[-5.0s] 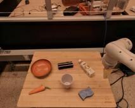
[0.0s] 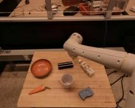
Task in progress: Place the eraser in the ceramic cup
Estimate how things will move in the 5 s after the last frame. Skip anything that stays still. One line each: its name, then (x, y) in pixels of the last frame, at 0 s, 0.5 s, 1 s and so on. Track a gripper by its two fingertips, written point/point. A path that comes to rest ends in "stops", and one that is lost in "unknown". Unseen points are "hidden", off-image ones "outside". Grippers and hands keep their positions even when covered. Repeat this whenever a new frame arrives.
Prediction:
robot's right gripper: (76, 64)/(68, 52) (74, 64)/(67, 53) (71, 62)/(67, 56) (69, 62)/(67, 59) (70, 66)/(63, 57) (69, 67)/(61, 58) (69, 67)/(61, 58) (69, 67)/(60, 59) (69, 67)/(60, 59) (69, 67)/(59, 60) (68, 68)/(59, 61)

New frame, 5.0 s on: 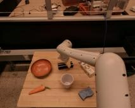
robot's right gripper: (68, 68)/(59, 61) (68, 68)/(59, 61) (67, 69)/(58, 62) (64, 67)/(60, 64) (62, 65)/(61, 65) stops

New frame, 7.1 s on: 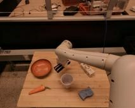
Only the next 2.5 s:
black striped eraser: (62, 66) (62, 67) (62, 67) (61, 68) (61, 68) (62, 70)
robot's right gripper: (61, 67)/(60, 66) (61, 67)/(60, 66) (60, 68)/(59, 67) (60, 68)/(59, 68) (60, 68)/(59, 67) (61, 70)/(60, 70)

